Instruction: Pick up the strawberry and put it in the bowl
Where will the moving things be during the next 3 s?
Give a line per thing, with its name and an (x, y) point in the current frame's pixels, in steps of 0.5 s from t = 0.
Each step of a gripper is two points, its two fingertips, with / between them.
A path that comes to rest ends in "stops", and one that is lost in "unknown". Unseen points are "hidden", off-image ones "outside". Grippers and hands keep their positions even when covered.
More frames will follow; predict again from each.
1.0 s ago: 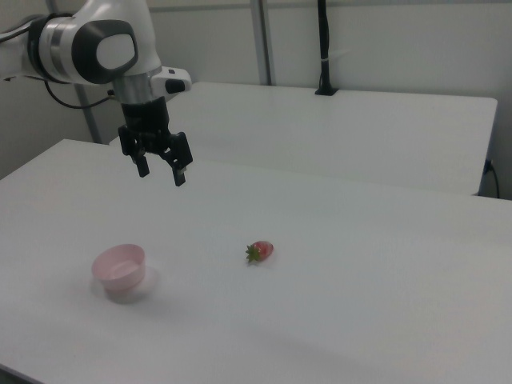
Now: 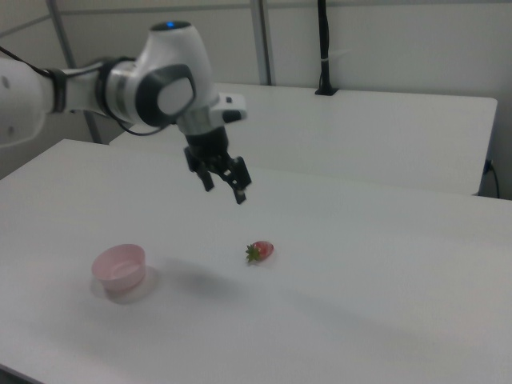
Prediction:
red strawberry: (260, 251) (260, 251) (260, 250) (261, 246) (191, 230) (134, 227) (124, 266)
gripper: (241, 200)/(212, 190) (276, 248)/(251, 238) (276, 259)/(259, 251) (276, 249)/(264, 245) (216, 209)/(203, 205) (144, 234)/(130, 231) (143, 249)/(116, 245)

